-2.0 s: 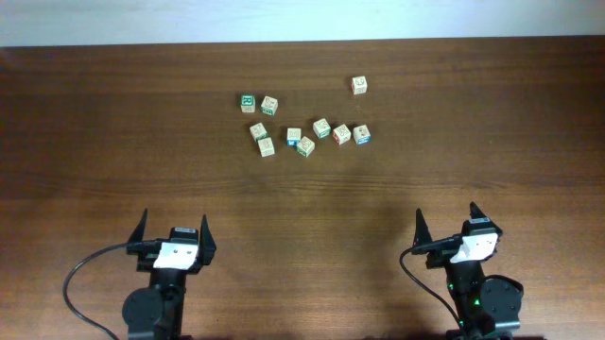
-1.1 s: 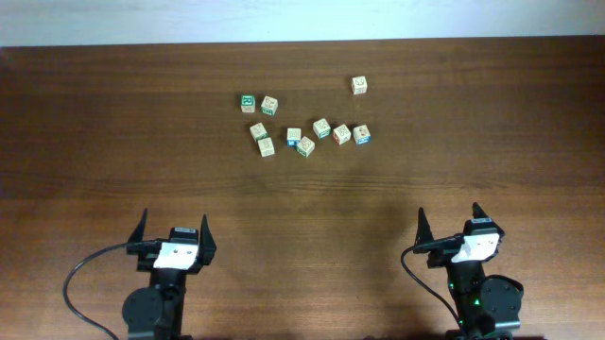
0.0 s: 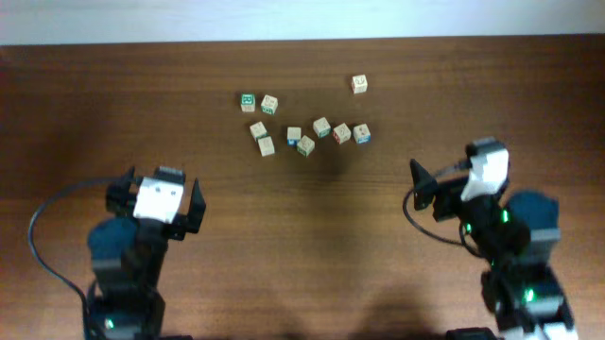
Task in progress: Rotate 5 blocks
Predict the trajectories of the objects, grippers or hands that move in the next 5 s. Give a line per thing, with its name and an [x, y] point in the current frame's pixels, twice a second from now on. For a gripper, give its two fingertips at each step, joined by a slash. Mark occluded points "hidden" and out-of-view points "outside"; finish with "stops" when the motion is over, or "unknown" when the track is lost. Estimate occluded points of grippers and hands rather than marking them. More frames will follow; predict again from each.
blue-sided picture block: [362, 134] [362, 134] [362, 134] [362, 134] [362, 135] hidden hidden hidden [372, 187] stops
red-sided wooden block: [341, 134] [341, 134] [341, 134] [341, 134] [341, 134] [341, 134] [342, 134] [342, 135] [343, 139] [344, 156] [352, 180]
robot's left gripper: [138, 168]/[194, 181] [154, 106]/[204, 123] [159, 100]/[207, 116] stops
robot's right gripper: [412, 160]/[462, 146] [390, 101]/[432, 93] [384, 88]/[426, 80] [354, 128]/[380, 123] [354, 131]/[372, 125] [356, 138]/[368, 133] [366, 178]/[377, 177] [358, 175]/[380, 175] [328, 137]/[350, 128] [337, 155]/[347, 154] [343, 179]/[359, 181]

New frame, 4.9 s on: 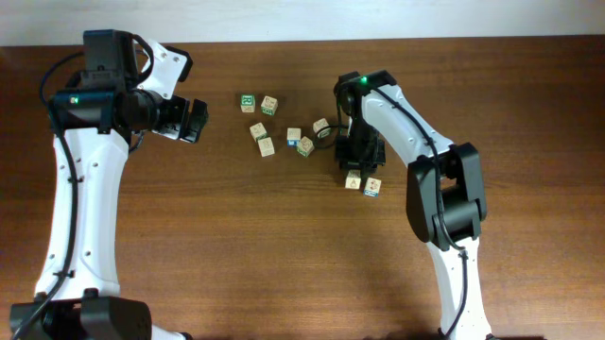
blue-sided picture block: [372, 187] [372, 187] [372, 187] [367, 186] [357, 184] [349, 183] hidden hidden hidden hidden [348, 181]
red-sided wooden block: [353, 179] [350, 182] [350, 182] [349, 182] [343, 183] [334, 183] stops
robot's right gripper: [346, 178]/[358, 180] [341, 152]/[359, 154] [369, 170]/[389, 170] [380, 188]/[396, 190] [361, 179]/[377, 180] [351, 155]/[371, 155] [349, 204]/[367, 204] [347, 195]/[365, 194] [320, 133]/[339, 132] [290, 130]/[309, 135] [301, 146]/[316, 150]

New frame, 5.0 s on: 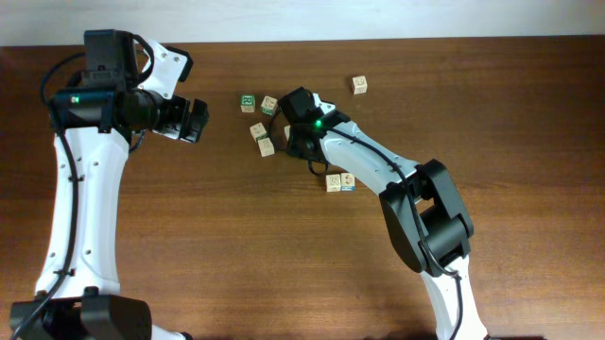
green-sided picture block: hidden hidden [309, 184] [311, 183] [313, 182] [315, 181] [315, 181] [315, 181] [315, 181] [321, 181] [326, 181]
blue-sided wooden block: [292, 135] [292, 136] hidden hidden hidden [294, 137] [294, 142] [294, 147] [292, 174] [303, 182] [310, 183]
robot's right gripper: [301, 146]/[316, 150] [298, 174]/[310, 174] [305, 189]/[316, 188] [308, 187]/[325, 185] [273, 133]/[296, 131] [287, 125]/[303, 120] [286, 131]/[299, 127] [287, 140]/[297, 138] [285, 175]/[296, 174] [298, 181]/[310, 180] [298, 174]/[316, 172]

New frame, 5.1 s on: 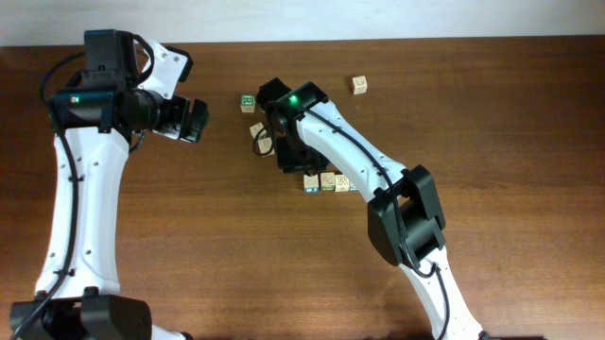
robot's right gripper: [296, 170]/[314, 169] [282, 186]/[287, 185] [292, 182]/[297, 180] [299, 183]/[304, 181] [306, 179]/[311, 177] [320, 106]/[339, 104] [310, 103]/[331, 98] [310, 132]/[325, 127] [288, 168]/[301, 166] [287, 176]/[307, 173] [292, 160]/[303, 159]

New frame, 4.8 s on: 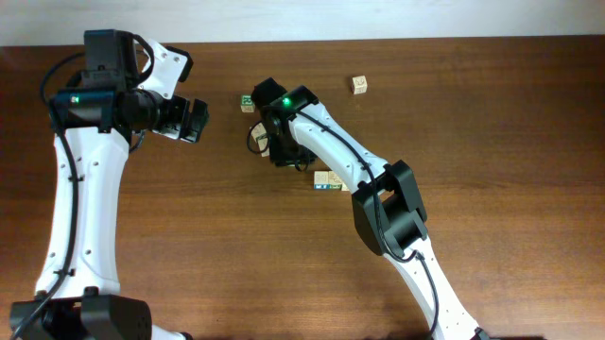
robot's right gripper: [286, 163]/[301, 161] [293, 174]/[304, 172] [292, 188]/[309, 185] [286, 168]/[304, 165] [270, 183]/[282, 181] [272, 190]/[283, 187] [276, 185]/[286, 182] [283, 186]/[293, 182] [290, 182]/[300, 179] [284, 167]/[295, 165] [286, 143]/[297, 143]

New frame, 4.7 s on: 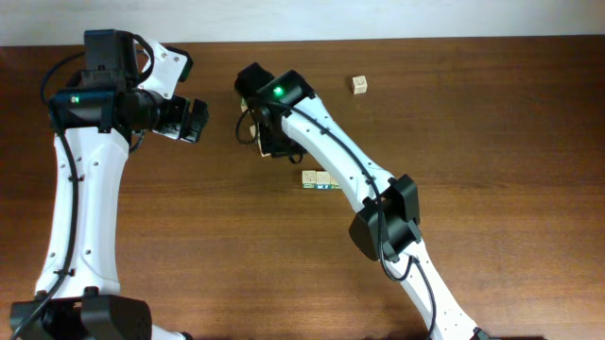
robot's left gripper: [160, 101]/[208, 116] [160, 101]/[208, 116] [160, 101]/[208, 116] [160, 101]/[208, 116] [160, 101]/[208, 116] [168, 103]/[214, 118] [221, 107]/[241, 114] [252, 118]/[287, 121] [222, 121]/[264, 122] stops
robot's right gripper: [285, 151]/[296, 149] [286, 131]/[296, 132] [335, 88]/[342, 89] [437, 76]/[454, 77] [472, 152]/[490, 157] [410, 155]/[423, 159] [399, 142]/[412, 147] [402, 150]/[414, 155] [386, 171]/[399, 174] [370, 177]/[382, 179] [357, 177]/[369, 178]

